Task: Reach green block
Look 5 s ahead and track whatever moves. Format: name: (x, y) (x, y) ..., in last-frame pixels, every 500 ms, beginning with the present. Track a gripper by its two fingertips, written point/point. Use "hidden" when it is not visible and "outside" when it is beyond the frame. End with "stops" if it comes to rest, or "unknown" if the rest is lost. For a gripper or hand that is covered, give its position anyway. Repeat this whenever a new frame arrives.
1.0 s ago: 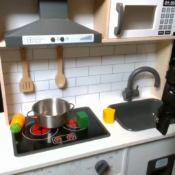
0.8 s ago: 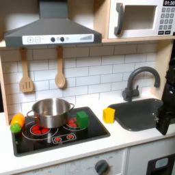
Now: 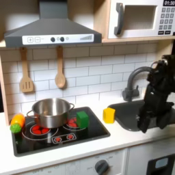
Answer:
gripper: (143, 129)/(157, 125) (129, 123)/(143, 120) (117, 118)/(130, 115) (103, 114)/(116, 111) (92, 112)/(105, 109) (84, 110)/(96, 107) (79, 111)/(92, 108) (76, 113)/(89, 110) (75, 115)/(87, 112) (73, 117)/(85, 114) (72, 119)/(84, 117)

